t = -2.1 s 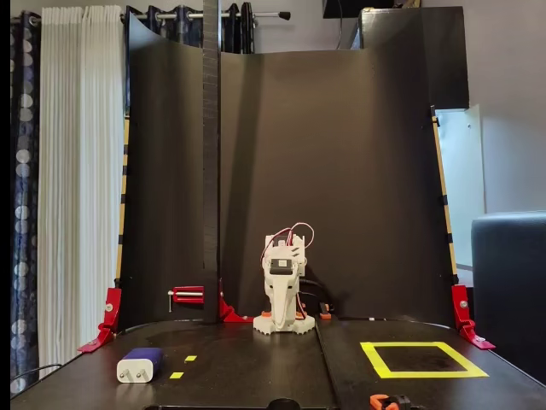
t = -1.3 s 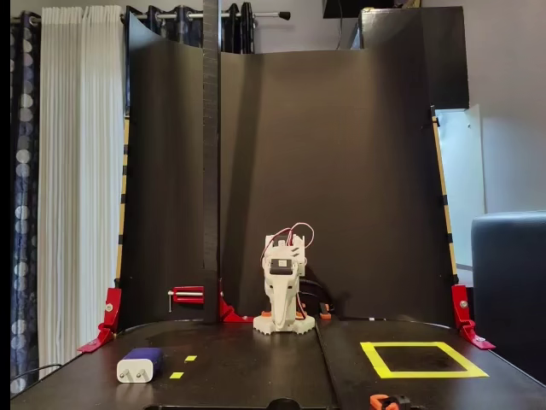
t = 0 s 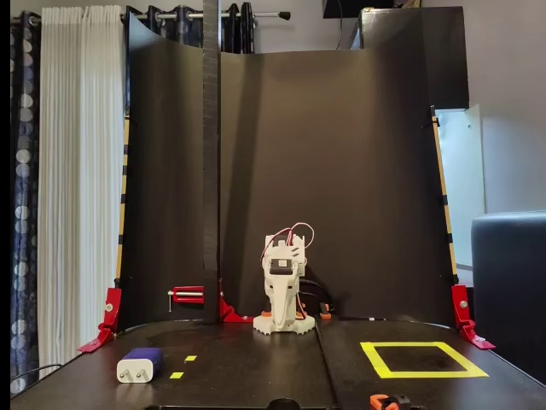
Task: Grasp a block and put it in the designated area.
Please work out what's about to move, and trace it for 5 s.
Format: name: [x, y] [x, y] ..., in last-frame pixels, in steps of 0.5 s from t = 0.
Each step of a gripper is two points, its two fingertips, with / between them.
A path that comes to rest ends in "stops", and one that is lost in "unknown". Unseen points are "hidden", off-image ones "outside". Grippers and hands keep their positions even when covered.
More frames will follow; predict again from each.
gripper: [281, 331]/[281, 331] [281, 331]/[281, 331] [281, 331]/[281, 331] [281, 331]/[281, 331] [279, 332]/[279, 332] [267, 297]/[267, 297] [250, 270]/[250, 270] [225, 283]/[225, 283] [178, 301]/[178, 301] [142, 322]/[142, 322] [125, 339]/[125, 339]

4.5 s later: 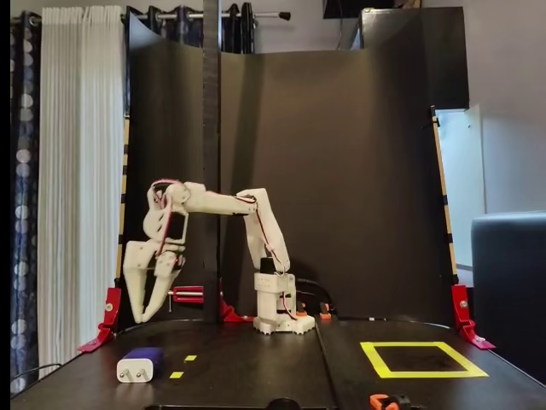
blue and white charger block: [140, 365] [140, 365] [140, 365] [140, 365] [139, 365] [137, 365] [134, 365] [148, 357] [178, 337] [208, 317] [265, 307]
gripper: [142, 322]/[142, 322] [125, 339]/[125, 339] [121, 340]/[158, 347] [121, 350]/[163, 357] [118, 367]/[160, 373] [121, 372]/[163, 378] [120, 374]/[152, 378] [130, 361]/[163, 364] [150, 320]/[183, 323] [181, 312]/[214, 315] [249, 317]/[283, 318]

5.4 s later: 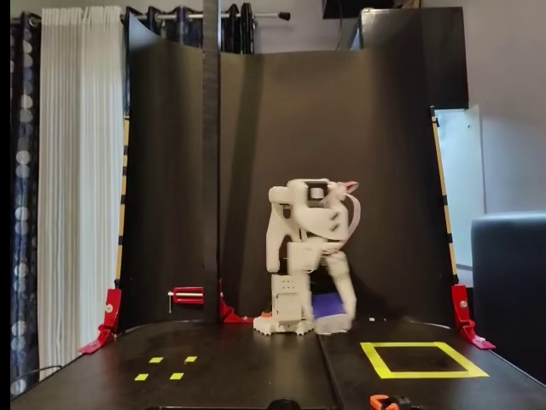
blue and white charger block: [329, 313] [374, 308] [395, 320] [407, 336] [409, 343] [409, 348] stops
gripper: [313, 324]/[346, 324] [359, 317]/[390, 316] [380, 329]/[410, 328] [389, 345]/[419, 344] [391, 357]/[419, 356] [388, 361]/[417, 361] [390, 360]/[429, 360] [390, 358]/[437, 358] [381, 317]/[428, 315] [379, 309]/[413, 307] [380, 309]/[380, 309]

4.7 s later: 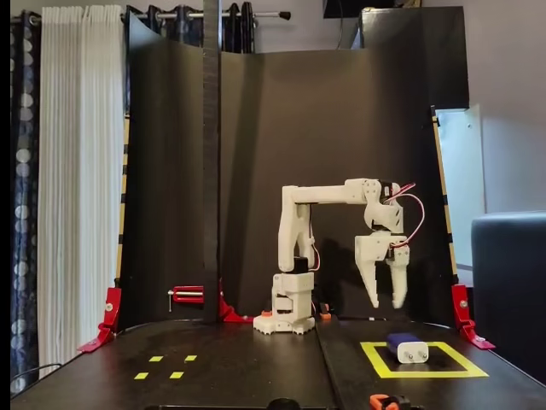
gripper: [379, 310]/[391, 309] [378, 305]/[379, 305] [323, 270]/[323, 270] [271, 227]/[272, 226] [268, 218]/[268, 218] [284, 257]/[284, 257] [290, 291]/[290, 291] [289, 319]/[289, 319] [288, 331]/[288, 331] stops

